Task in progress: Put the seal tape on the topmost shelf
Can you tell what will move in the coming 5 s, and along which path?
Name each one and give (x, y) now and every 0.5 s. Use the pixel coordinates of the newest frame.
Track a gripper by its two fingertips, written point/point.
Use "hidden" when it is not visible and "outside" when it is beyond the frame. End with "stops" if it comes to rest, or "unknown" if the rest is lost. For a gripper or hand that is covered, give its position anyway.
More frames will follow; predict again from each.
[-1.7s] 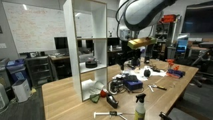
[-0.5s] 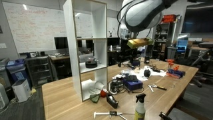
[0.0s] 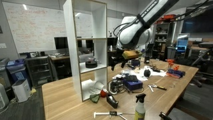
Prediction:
black tape dispenser: (112, 101) (112, 101) (112, 101) (112, 101) (112, 101) (113, 101) (114, 101) (114, 101) (113, 98) (111, 89) (110, 75)
gripper: (122, 68)/(113, 70) (118, 78)/(111, 81) (117, 86)/(110, 88) (115, 92)/(109, 94) (113, 97)/(107, 100) (114, 100)/(107, 102) (116, 100)/(109, 102) (115, 100)/(111, 102) (114, 99)/(110, 100) (111, 89)/(106, 91) (111, 77)/(106, 79)

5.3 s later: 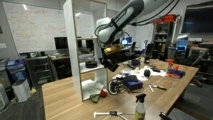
black tape dispenser: (111, 65) (110, 43) (107, 33) (102, 32) (98, 33) (97, 32) (97, 31) (98, 33) (99, 33) stops
gripper: (112, 65)/(106, 68) (111, 42)/(104, 46) (107, 28)/(101, 33) (102, 29)/(97, 33) (99, 30)/(94, 34) (98, 28)/(94, 32) (99, 28)/(94, 31) (100, 29)/(95, 33) (103, 27)/(96, 32) (106, 32)/(99, 37) (106, 33)/(99, 38)

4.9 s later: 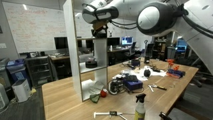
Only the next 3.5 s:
gripper: (106, 33)/(99, 38) (108, 31)/(100, 36) (108, 27)/(98, 30) (110, 21)/(99, 22) (120, 27)/(108, 29) (128, 37)/(115, 39) (134, 48)/(121, 50) (144, 61)/(132, 64)

